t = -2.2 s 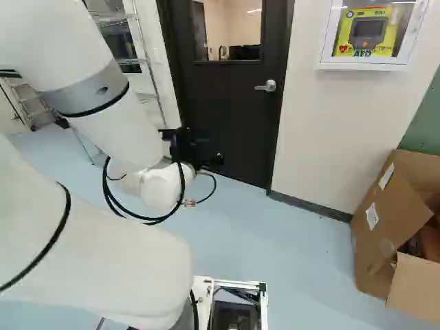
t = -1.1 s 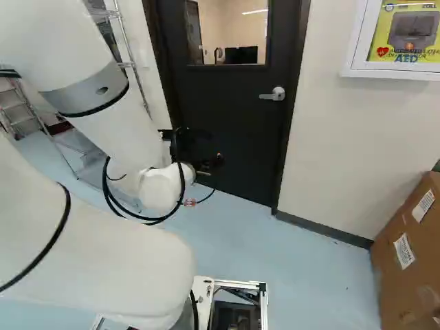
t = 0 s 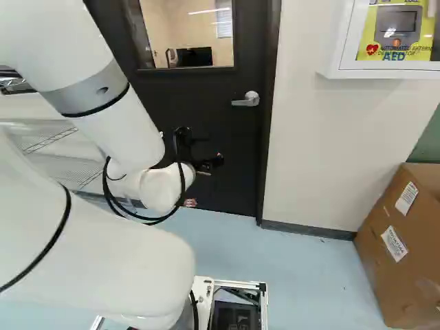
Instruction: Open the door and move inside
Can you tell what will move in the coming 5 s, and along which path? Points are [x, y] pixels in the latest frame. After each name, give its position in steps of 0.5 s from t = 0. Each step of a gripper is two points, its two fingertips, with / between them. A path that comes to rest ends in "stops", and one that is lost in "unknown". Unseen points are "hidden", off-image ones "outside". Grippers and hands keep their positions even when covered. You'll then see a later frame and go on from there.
dark door with window and lever handle: [188, 103] [173, 103] [168, 103] stops
black robot gripper: [221, 155]/[221, 161] [221, 155]/[221, 160] [221, 151]/[221, 157] [220, 141]/[221, 147] [220, 129]/[220, 135] [219, 118]/[220, 123] [219, 107]/[219, 112] [218, 98]/[219, 103] [218, 93]/[218, 98] [217, 95]/[218, 99] [217, 102]/[218, 106]

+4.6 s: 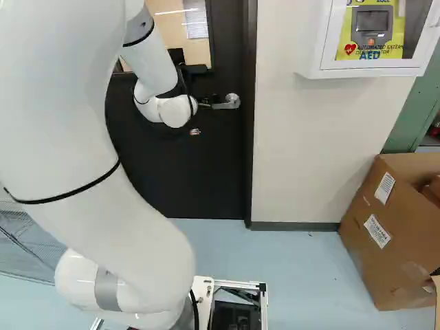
black robot gripper: [217, 96]/[218, 100] [217, 103]/[218, 108] [217, 111]/[217, 115] [217, 117]/[217, 121] [217, 118]/[218, 122] [218, 114]/[219, 118] [219, 106]/[219, 110] [220, 97]/[220, 102] [222, 98]/[223, 102] [224, 104]/[225, 108] [224, 111]/[225, 115]

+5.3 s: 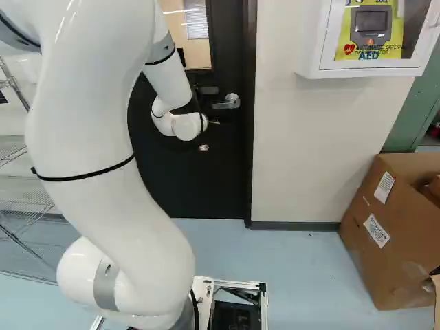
black robot gripper: [224, 116]/[225, 120] [225, 115]/[225, 120] [225, 109]/[226, 113] [226, 102]/[227, 107] [227, 98]/[227, 103] [227, 95]/[228, 99] [227, 98]/[228, 102] [223, 105]/[224, 109] [223, 113]/[223, 117] [223, 115]/[224, 119] [223, 118]/[224, 122]

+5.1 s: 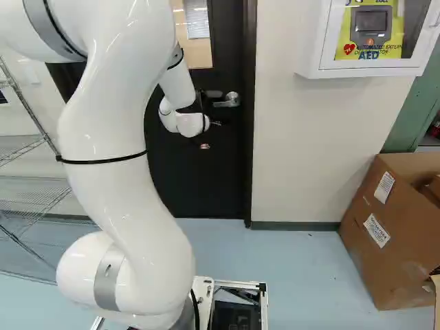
black robot gripper: [223, 118]/[224, 122] [223, 119]/[224, 123] [223, 120]/[224, 124] [219, 118]/[220, 122] [214, 115]/[215, 119] [212, 115]/[213, 119] [211, 116]/[212, 119] [212, 117]/[213, 121] [214, 118]/[214, 122] [215, 120]/[215, 123] [216, 121]/[217, 125]

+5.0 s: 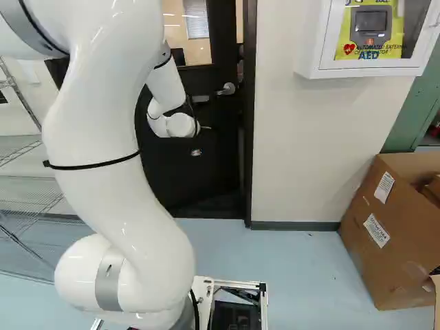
black robot gripper: [216, 121]/[217, 125] [218, 123]/[218, 127] [220, 124]/[220, 128] [221, 127]/[222, 131] [222, 129]/[222, 134] stops

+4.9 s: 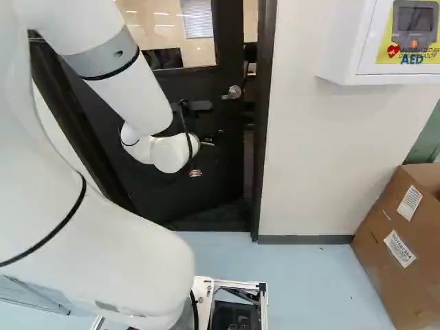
dark door with window and lever handle: [160, 102] [159, 107] [157, 111] [158, 115] [158, 117] [158, 117] [158, 117] [158, 117] [158, 117] [157, 116] [155, 115]
black robot gripper: [222, 131]/[223, 135] [222, 131]/[223, 135] [222, 131]/[223, 135] [222, 131]/[223, 135] [222, 130]/[223, 135] [222, 130]/[222, 135] [221, 129]/[222, 134] [220, 127]/[220, 132] [219, 126]/[219, 130] stops

